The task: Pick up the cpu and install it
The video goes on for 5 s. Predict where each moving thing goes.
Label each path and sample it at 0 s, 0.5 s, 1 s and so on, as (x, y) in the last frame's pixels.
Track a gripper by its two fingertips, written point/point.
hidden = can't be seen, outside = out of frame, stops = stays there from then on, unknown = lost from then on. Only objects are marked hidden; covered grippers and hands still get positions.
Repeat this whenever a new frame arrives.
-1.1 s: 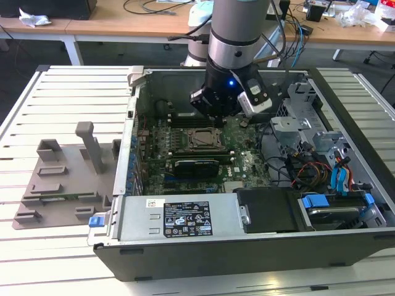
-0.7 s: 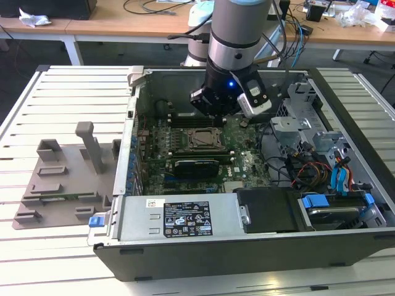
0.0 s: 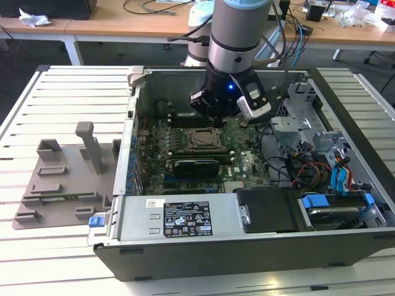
gripper: (216, 126)/(216, 126) (216, 128)/(216, 128) (215, 131)/(215, 131) (214, 134)/(213, 134) (209, 140)/(208, 140) (202, 145)/(202, 145) (193, 150)/(193, 150) (188, 151)/(188, 151) (188, 150)/(187, 150) (186, 149)/(186, 149) (187, 147)/(187, 147)

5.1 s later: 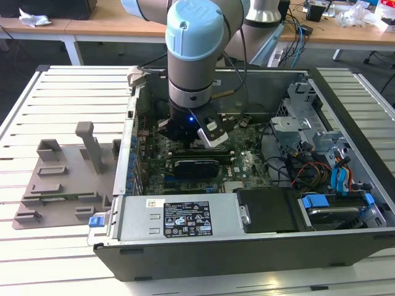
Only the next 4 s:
gripper: (188, 147)/(188, 147) (198, 147)/(197, 147) (209, 146)/(209, 146) (215, 145)/(214, 145) (219, 144)/(219, 144) (220, 143)/(219, 143) (220, 138)/(220, 138) (221, 130)/(221, 130) (222, 127)/(221, 127)

